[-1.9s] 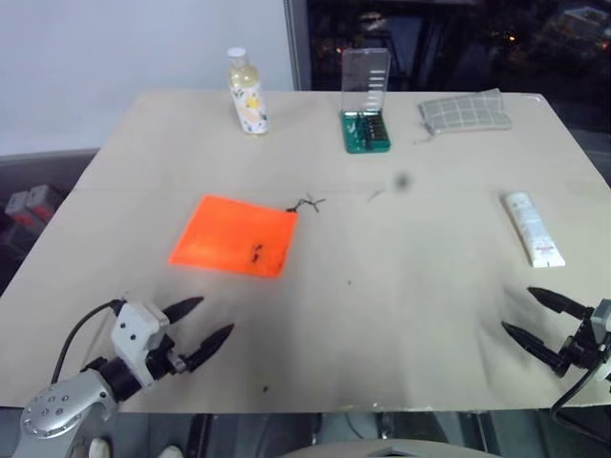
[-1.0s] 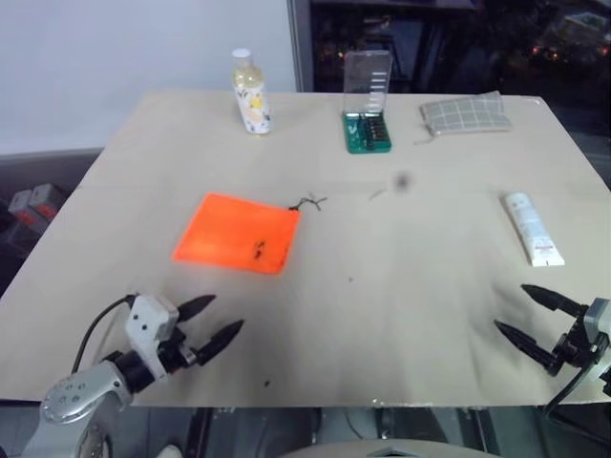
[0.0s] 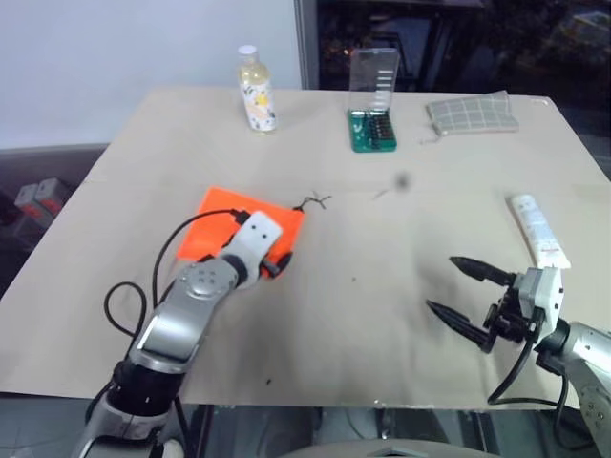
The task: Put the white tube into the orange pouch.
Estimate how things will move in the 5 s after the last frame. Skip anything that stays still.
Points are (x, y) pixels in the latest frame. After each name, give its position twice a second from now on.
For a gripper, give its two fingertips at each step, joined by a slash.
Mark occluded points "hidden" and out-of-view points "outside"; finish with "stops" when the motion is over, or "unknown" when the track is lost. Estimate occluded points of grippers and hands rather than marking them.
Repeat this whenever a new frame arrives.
orange drawstring pouch: (242, 231) (237, 230) (241, 225) (253, 232) (256, 236) (258, 237) (259, 240) stops
white tube: (535, 230) (535, 230) (535, 230) (535, 230) (535, 230) (539, 231) (536, 226) (533, 224) (532, 224) (478, 239) (391, 263)
left gripper: (262, 235)/(292, 253) (264, 237)/(279, 247) (267, 237)/(272, 240) (263, 230)/(267, 233) (259, 227)/(262, 229) (263, 228)/(265, 230) (267, 229)/(270, 231) (264, 230)/(267, 232) (265, 228)/(268, 230) (275, 229)/(278, 231) (289, 231)/(293, 234)
right gripper: (449, 258)/(426, 301) (450, 267)/(426, 307) (447, 271)/(423, 309) (462, 266)/(432, 295) (506, 266)/(466, 273) (555, 261)/(508, 266) (561, 227)/(526, 232) (548, 222)/(511, 232) (545, 225)/(523, 232) (490, 238)/(475, 248) (402, 261)/(390, 274)

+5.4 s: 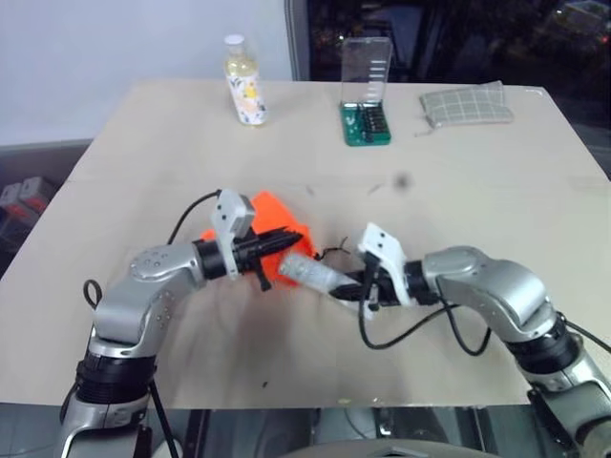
orange drawstring pouch: (264, 239) (283, 241) (306, 243) (321, 242) (328, 241) (330, 242) (329, 244) (328, 244) stops
white tube: (327, 281) (323, 263) (328, 254) (338, 246) (346, 244) (348, 245) (343, 246) (342, 246) stops
left gripper: (300, 233)/(304, 236) (322, 243)/(325, 245) (350, 247)/(353, 250) (358, 243)/(361, 246) (358, 230)/(361, 233) (356, 223)/(359, 226) (351, 222)/(354, 225) (347, 224)/(350, 227) (345, 225)/(348, 228) (345, 228)/(347, 231) (345, 232)/(347, 235)
right gripper: (337, 277)/(328, 293) (334, 263)/(327, 274) (335, 249)/(330, 262) (340, 238)/(336, 257) (360, 235)/(349, 265) (383, 227)/(369, 267) (379, 212)/(378, 252) (377, 213)/(379, 225) (383, 207)/(383, 211) (383, 215)/(381, 221) (382, 230)/(378, 240)

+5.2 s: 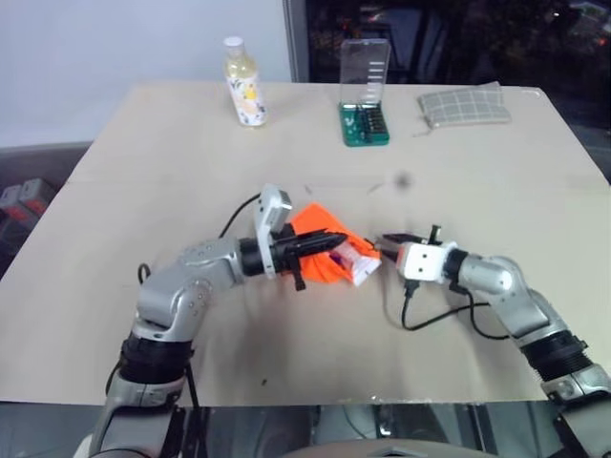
orange drawstring pouch: (324, 246) (321, 254) (319, 255) (319, 254) (327, 244) (348, 216) (388, 213) (376, 172) stops
white tube: (338, 249) (336, 254) (335, 256) (335, 255) (339, 246) (348, 221) (387, 228) hidden hidden hidden hidden
left gripper: (345, 234)/(347, 237) (335, 281)/(338, 283) (338, 284)/(341, 287) (337, 282)/(340, 285) (340, 255)/(343, 258) (350, 180)/(354, 182) (342, 166)/(357, 175) (385, 49)/(402, 58) (396, 30)/(414, 38) (413, 32)/(426, 35) (410, 77)/(417, 81)
right gripper: (382, 236)/(376, 247) (370, 242)/(368, 250) (366, 236)/(363, 248) (362, 239)/(360, 247) (380, 200)/(377, 206) (421, 76)/(418, 83) (432, 28)/(429, 33) (430, 0)/(427, 0) (417, 0)/(415, 0) (412, 0)/(409, 0) (412, 0)/(409, 0)

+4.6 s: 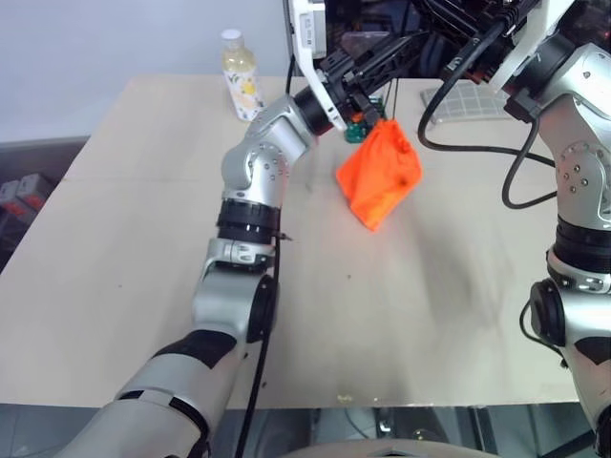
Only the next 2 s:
orange drawstring pouch: (380, 176) (378, 176) (373, 180) (377, 182) (394, 189)
left gripper: (418, 32)/(429, 34) (408, 94)/(413, 97) (398, 125)/(408, 132) (366, 126)/(391, 143) (292, 143)/(311, 159)
right gripper: (411, 0)/(408, 0) (412, 0)/(410, 0) (428, 0)/(425, 0) (447, 8)/(444, 10) (495, 42)/(493, 50)

